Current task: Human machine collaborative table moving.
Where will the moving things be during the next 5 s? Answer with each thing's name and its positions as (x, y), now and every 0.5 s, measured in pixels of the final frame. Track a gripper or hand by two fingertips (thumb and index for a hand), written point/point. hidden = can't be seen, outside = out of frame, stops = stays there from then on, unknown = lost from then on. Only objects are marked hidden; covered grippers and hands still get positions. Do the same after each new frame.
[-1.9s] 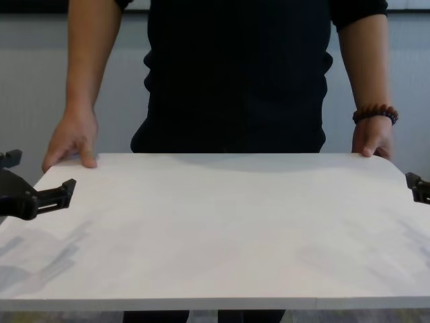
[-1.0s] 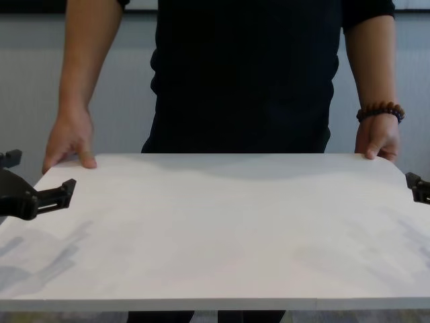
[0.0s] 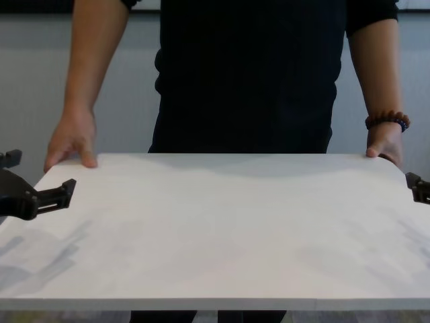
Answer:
left gripper: (19, 153)/(73, 181) (19, 153)/(73, 181) (7, 149)/(47, 176) (0, 147)/(31, 172) outside outside outside (3, 298)/(7, 322) (12, 287)/(21, 322) (26, 270)/(44, 322) (32, 256)/(51, 322)
right gripper: (429, 147)/(408, 174) (429, 147)/(408, 174) (429, 152)/(397, 180) (429, 172)/(391, 202) (429, 234)/(392, 272) outside outside outside outside outside outside
hand on the right: (371, 155)/(397, 168) (373, 156)/(397, 168) (372, 158)/(394, 166) (371, 159)/(391, 164) (363, 162)/(390, 164) (355, 165)/(389, 163) (354, 164)/(391, 162) stops

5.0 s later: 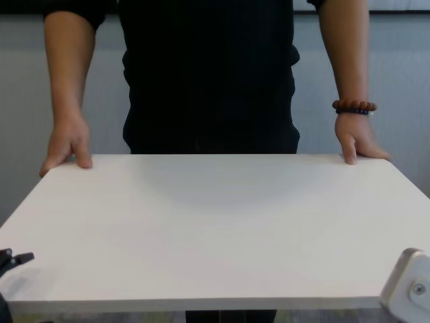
left gripper: (32, 256)/(51, 322) (19, 244)/(39, 311) (23, 245)/(43, 313) stops
right gripper: outside (429, 254)/(405, 316) (427, 251)/(403, 314) (425, 249)/(401, 313) (419, 253)/(397, 318) (408, 251)/(388, 316) (400, 249)/(382, 314) (405, 248)/(386, 313) (406, 248)/(387, 313) (408, 246)/(390, 312) (413, 240)/(393, 306)
hand on the left: (87, 166)/(42, 176) (86, 166)/(44, 175) (86, 167)/(43, 175) (86, 167)/(43, 175) (84, 167)/(41, 175) (84, 167)/(41, 175) (85, 167)/(41, 175) (85, 167)/(41, 175) (84, 166)/(42, 175) (80, 159)/(45, 172) outside
hand on the right: (351, 163)/(390, 161) (352, 164)/(393, 161) (352, 164)/(393, 162) (352, 164)/(392, 162) (351, 164)/(390, 161) (351, 164)/(390, 161) (350, 163)/(389, 161) (352, 163)/(388, 160) (354, 161)/(387, 161) (358, 161)/(387, 161) (360, 161)/(388, 161)

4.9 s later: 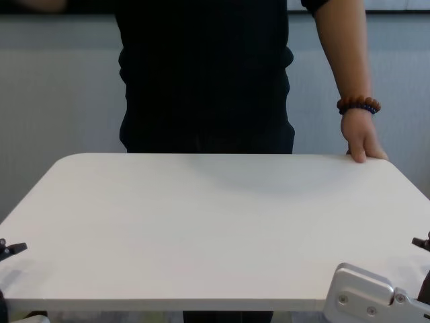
left gripper: (26, 246)/(46, 314) (26, 246)/(46, 314) (26, 246)/(46, 314) (26, 246)/(46, 314) (26, 246)/(46, 314) (26, 246)/(46, 314) (26, 246)/(46, 314) (26, 247)/(45, 312) (28, 252)/(44, 307) (31, 261)/(42, 295) (32, 265)/(40, 288)
right gripper: (413, 240)/(393, 307) (415, 237)/(395, 304) (413, 237)/(394, 305) (413, 238)/(394, 305) (413, 238)/(394, 305) (413, 238)/(394, 305) (413, 238)/(394, 305) (412, 241)/(395, 303) (409, 248)/(396, 296) (404, 259)/(397, 283) (404, 259)/(397, 283)
hand on the left: outside (60, 157)/(46, 172) (77, 164)/(45, 172) (80, 166)/(44, 172) (80, 166)/(44, 172) (79, 166)/(44, 172) (79, 166)/(44, 172) (79, 166)/(44, 172) (79, 166)/(44, 172) (79, 167)/(42, 174) (78, 167)/(57, 170)
hand on the right: (360, 161)/(388, 161) (360, 161)/(388, 161) (358, 161)/(387, 161) (357, 161)/(386, 161) (357, 161)/(386, 161) (357, 161)/(386, 161) (357, 161)/(386, 161) (357, 161)/(386, 161) (357, 161)/(386, 160) (357, 160)/(386, 160) (382, 164)/(398, 170)

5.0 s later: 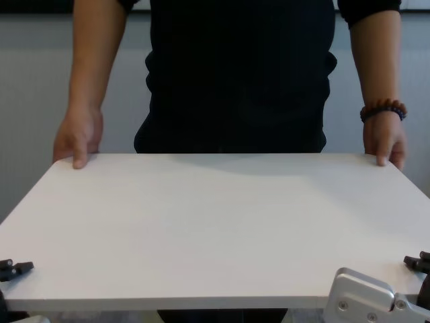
white table: (216, 230) (216, 230) (216, 230) (216, 230) (216, 230) (216, 230) (216, 230) (215, 230) (214, 225) (215, 207) (219, 190)
left gripper: (32, 265)/(40, 288) (32, 265)/(40, 288) (32, 265)/(40, 288) (32, 265)/(40, 288) (32, 265)/(40, 288) (32, 265)/(40, 288) (32, 265)/(40, 288) (30, 266)/(38, 288) (22, 262)/(29, 285) (26, 238)/(33, 261) (45, 217)/(51, 240)
right gripper: (404, 259)/(397, 283) (404, 259)/(397, 283) (404, 259)/(397, 283) (404, 259)/(397, 283) (404, 259)/(397, 283) (404, 259)/(397, 283) (404, 259)/(397, 283) (403, 257)/(396, 281) (401, 244)/(394, 268) (408, 215)/(402, 238) (405, 190)/(400, 214)
hand on the left: (78, 167)/(57, 170) (75, 166)/(65, 170) (71, 165)/(73, 170) (71, 165)/(76, 170) (73, 165)/(76, 170) (75, 166)/(76, 170) (75, 166)/(76, 170) (74, 166)/(74, 170) (67, 163)/(68, 168) (71, 149)/(65, 155) (79, 136)/(69, 143)
hand on the right: (382, 164)/(398, 170) (394, 174)/(410, 181) (406, 184)/(423, 192) (412, 188)/(428, 195) (413, 188)/(427, 195) (413, 188)/(427, 194) (413, 189)/(427, 194) (414, 189)/(428, 195) (418, 186)/(429, 191) (425, 164)/(429, 169) (429, 145)/(429, 150)

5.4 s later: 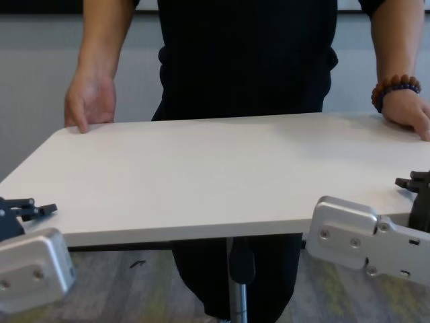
white table: (221, 181) (227, 176) (233, 175) (237, 180) (240, 183) (241, 184) (240, 182) (238, 184) stops
left gripper: (56, 207)/(60, 229) (79, 201)/(83, 222) (97, 198)/(100, 218) (107, 199)/(110, 219) (115, 200)/(118, 219) (117, 199)/(120, 219) (121, 198)/(124, 218) (124, 202)/(128, 221) (128, 204)/(131, 223) stops
right gripper: (396, 181)/(391, 204) (385, 178)/(381, 199) (376, 179)/(372, 199) (370, 186)/(367, 207) (366, 193)/(363, 213) (366, 195)/(362, 215) (363, 193)/(359, 212) (358, 196)/(355, 215) stops
hand on the left: (83, 131)/(73, 138) (92, 127)/(78, 133) (100, 125)/(85, 132) (108, 130)/(91, 135) (114, 133)/(97, 138) (115, 134)/(99, 139) (115, 133)/(98, 138) (114, 135)/(97, 140) stops
hand on the right: (427, 139)/(429, 143) (421, 135)/(429, 139) (415, 137)/(428, 140) (411, 146)/(423, 150) (407, 154)/(419, 158) (405, 155)/(416, 160) (401, 153)/(410, 159) (398, 154)/(406, 160) (397, 155)/(404, 161) (395, 156)/(404, 161) (393, 159)/(404, 163)

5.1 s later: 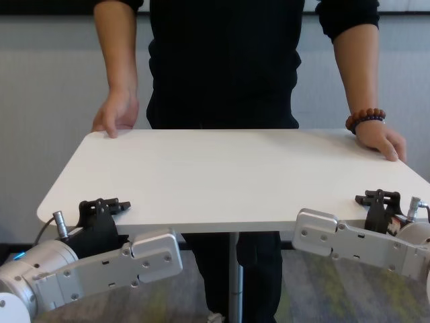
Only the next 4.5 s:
left gripper: (130, 205)/(133, 223) (129, 203)/(133, 226) (129, 202)/(134, 228) (128, 200)/(134, 238) (121, 202)/(131, 251) (105, 208)/(122, 264) (87, 215)/(116, 274) (84, 223)/(126, 271) (73, 206)/(123, 244) (73, 194)/(125, 232)
right gripper: (356, 198)/(353, 217) (356, 197)/(352, 219) (355, 197)/(352, 222) (357, 192)/(349, 232) (357, 190)/(345, 242) (355, 192)/(338, 249) (353, 193)/(332, 254) (338, 179)/(299, 232) (333, 168)/(286, 212) (329, 166)/(281, 207)
hand on the left: (113, 137)/(95, 140) (113, 136)/(96, 139) (113, 135)/(96, 138) (112, 134)/(95, 137) (113, 134)/(95, 137) (118, 133)/(98, 137) (121, 132)/(99, 138) stops
hand on the right: (393, 159)/(404, 163) (392, 159)/(404, 163) (392, 159)/(404, 162) (391, 158)/(403, 162) (391, 159)/(403, 162) (391, 161)/(404, 164) (391, 162)/(404, 166) (388, 161)/(403, 164) (382, 158)/(398, 159) (379, 157)/(396, 157)

